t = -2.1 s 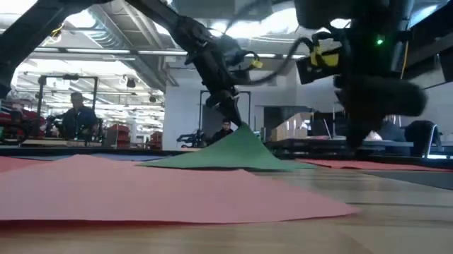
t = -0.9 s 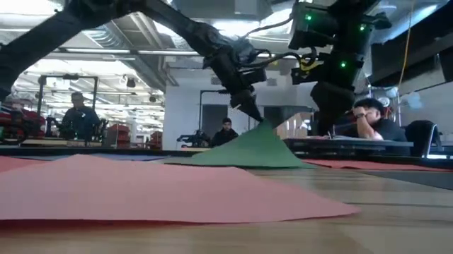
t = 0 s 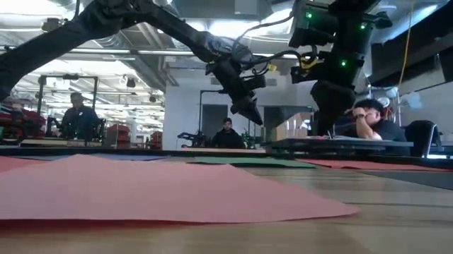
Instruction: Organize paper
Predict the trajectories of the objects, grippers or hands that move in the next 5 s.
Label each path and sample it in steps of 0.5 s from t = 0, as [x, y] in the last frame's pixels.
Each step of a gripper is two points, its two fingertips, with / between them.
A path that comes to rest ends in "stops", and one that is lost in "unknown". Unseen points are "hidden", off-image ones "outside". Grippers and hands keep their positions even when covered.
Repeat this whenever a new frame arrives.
left gripper: [260, 125]/[263, 123] [237, 133]/[239, 132] [215, 142]/[218, 141] [193, 148]/[195, 147] [186, 152]/[188, 152] [184, 155]/[186, 155] [188, 158]/[190, 157] [192, 159]/[194, 158] [194, 159]/[196, 158] [197, 152]/[199, 152] [201, 139]/[203, 138]
right gripper: [323, 137]/[320, 135] [322, 137]/[319, 136] [320, 139]/[317, 137] [314, 141]/[311, 140] [306, 144]/[304, 142] [298, 151]/[295, 150] [294, 157]/[291, 155] [293, 158]/[290, 157] [293, 158]/[290, 156] [283, 155]/[280, 154] [261, 155]/[259, 152]

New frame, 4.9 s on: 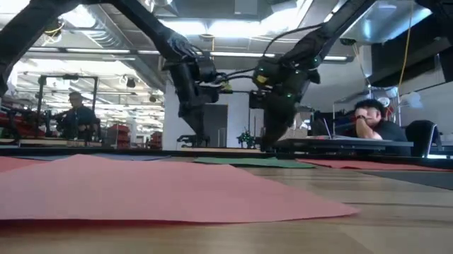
pink paper sheet: [145, 190] [145, 191] [144, 191] [145, 193] [145, 196] [145, 196] [145, 196] [156, 200] [169, 204] [212, 203] [235, 205]
left gripper: [200, 140]/[202, 139] [201, 134]/[203, 132] [196, 122]/[199, 120] [194, 123]/[197, 121] [192, 124]/[194, 122] [191, 122]/[194, 120] [175, 100]/[180, 93] [160, 101]/[165, 95] [145, 109]/[149, 105] [138, 112]/[141, 109] [138, 111]/[141, 109]
right gripper: [264, 151]/[261, 149] [256, 163]/[255, 159] [256, 162]/[254, 159] [253, 162]/[251, 159] [250, 162]/[248, 159] [248, 150]/[246, 147] [229, 131]/[226, 128] [233, 146]/[230, 143] [243, 169]/[240, 166] [282, 176]/[279, 174] [309, 177]/[305, 175]

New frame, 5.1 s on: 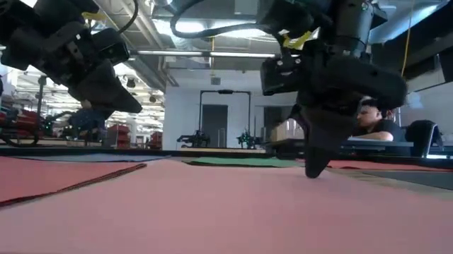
pink paper sheet: [238, 205] [251, 207] [256, 208] stops
red paper sheet: [37, 175] [37, 175] [37, 175] [37, 175] [37, 175] [37, 175] [37, 176] [38, 176] [40, 177] [41, 177] [48, 175]
left gripper: [138, 111]/[141, 109] [138, 111]/[141, 109] [121, 130]/[123, 116] [109, 146]/[110, 125] [116, 153]/[118, 142] [120, 154]/[123, 147] [125, 156]/[127, 152] [128, 159]/[132, 156] [131, 162]/[136, 159] [134, 165]/[141, 163] [142, 156]/[147, 154]
right gripper: [313, 178]/[309, 176] [336, 178]/[331, 175] [328, 168]/[323, 166] [321, 161]/[316, 159] [319, 160]/[314, 158] [319, 160]/[314, 158] [319, 160]/[314, 158] [318, 160]/[313, 158] [318, 160]/[313, 158] [317, 159]/[312, 157] [301, 153]/[297, 151]

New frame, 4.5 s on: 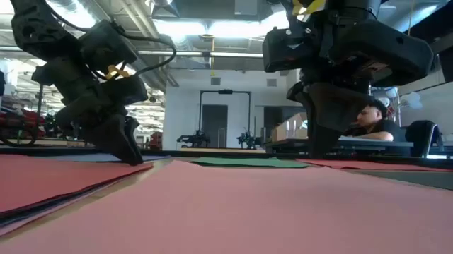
red paper sheet: [41, 177] [48, 175] [60, 172] [84, 170] [87, 169] [93, 169] [98, 169] [96, 169] [95, 170] [104, 168] [139, 175]
left gripper: [134, 165]/[141, 163] [142, 156]/[147, 154] [149, 142]/[153, 140] [154, 113]/[157, 111] [154, 110]/[157, 108] [155, 109]/[159, 106] [156, 107]/[160, 105] [155, 107]/[159, 104] [154, 106]/[157, 104] [152, 105]/[156, 103] [149, 75]/[152, 72]
right gripper: [317, 159]/[312, 157] [301, 153]/[297, 151] [267, 136]/[265, 135] [181, 91]/[185, 97] [167, 100]/[173, 108] [167, 104]/[172, 110] [168, 108]/[171, 111] [165, 108]/[172, 115] [162, 107]/[174, 119] [165, 113]/[170, 118] [176, 117]/[179, 119]

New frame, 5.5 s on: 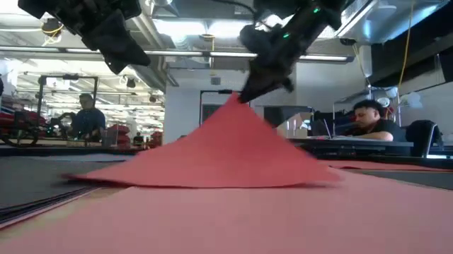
red paper sheet: [222, 156] [339, 141] [358, 138] [366, 139] [369, 148] [365, 164] stops
left gripper: [147, 65]/[149, 62] [149, 66]/[152, 63] [147, 64]/[150, 61] [147, 64]/[150, 61] [147, 64]/[150, 61] [147, 65]/[149, 61] [141, 72]/[144, 68] [139, 75]/[142, 71] [137, 80]/[141, 76] [137, 84]/[140, 80] [137, 85]/[140, 80]
right gripper: [239, 99]/[241, 102] [316, 90]/[314, 87] [342, 89]/[340, 88] [347, 92]/[345, 91] [355, 103]/[352, 101] [361, 120]/[357, 119] [329, 133]/[327, 131] [298, 151]/[295, 149] [287, 161]/[284, 160] stops

